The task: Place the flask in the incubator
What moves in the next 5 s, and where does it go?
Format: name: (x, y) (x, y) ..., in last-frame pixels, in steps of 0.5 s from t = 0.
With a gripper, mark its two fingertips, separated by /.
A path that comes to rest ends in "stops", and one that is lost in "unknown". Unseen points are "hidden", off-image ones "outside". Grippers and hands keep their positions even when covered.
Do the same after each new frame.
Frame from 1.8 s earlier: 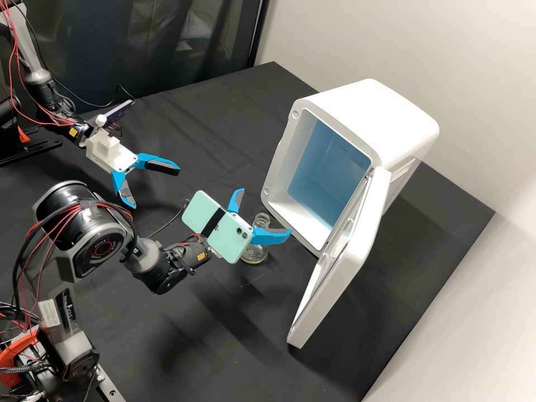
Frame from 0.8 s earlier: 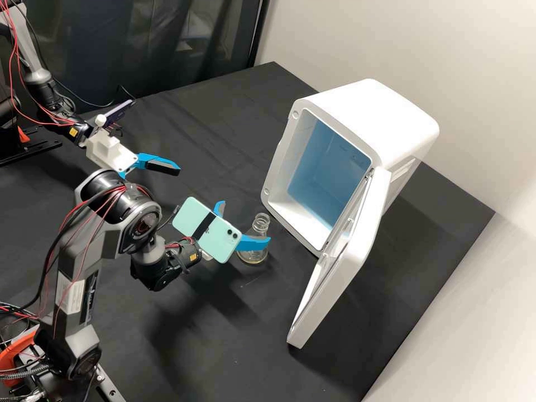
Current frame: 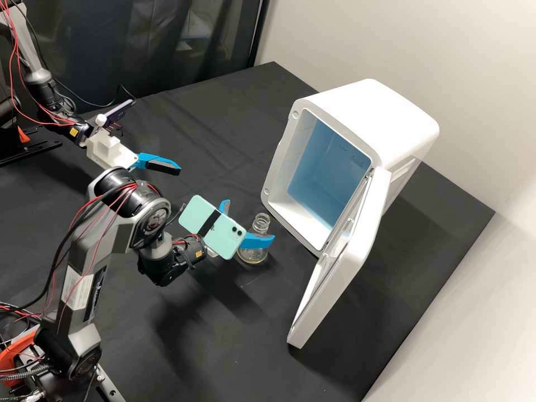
right gripper: (229, 200)/(275, 237) (234, 205)/(278, 242) (240, 210)/(282, 248) (244, 213)/(286, 252) (247, 217)/(288, 257) (249, 219)/(287, 260) (252, 220)/(284, 256) (255, 222)/(281, 250) stops

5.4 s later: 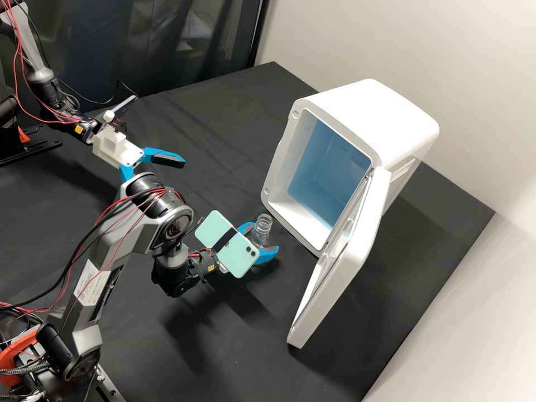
clear glass conical flask: (258, 240) (268, 233) (273, 226) (272, 207) (272, 191) (283, 196) (293, 188) (298, 182) (302, 184) (309, 187) (314, 185)
right gripper: (255, 223)/(279, 247) (265, 215)/(289, 241) (270, 205)/(295, 233) (269, 187)/(295, 213) (269, 172)/(295, 197) (279, 180)/(305, 204) (287, 172)/(315, 197) (292, 169)/(320, 191) (297, 172)/(324, 194) (303, 176)/(329, 198) (309, 175)/(334, 197)

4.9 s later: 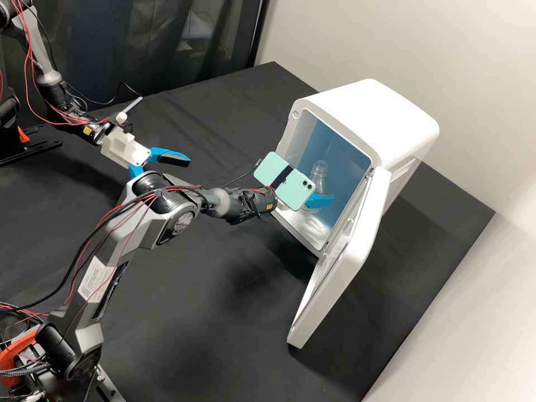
clear glass conical flask: (314, 185) (318, 183) (320, 182) (318, 188) (314, 197) (312, 194) (313, 196) (314, 200) stops
right gripper: (308, 175)/(334, 197) (314, 173)/(339, 194) (316, 172)/(341, 193) (314, 177)/(338, 198) (309, 185)/(333, 206) (307, 183)/(331, 203) (306, 183)/(331, 205) (303, 184)/(332, 214) (301, 182)/(335, 220) (300, 181)/(336, 222) (296, 186)/(332, 227)

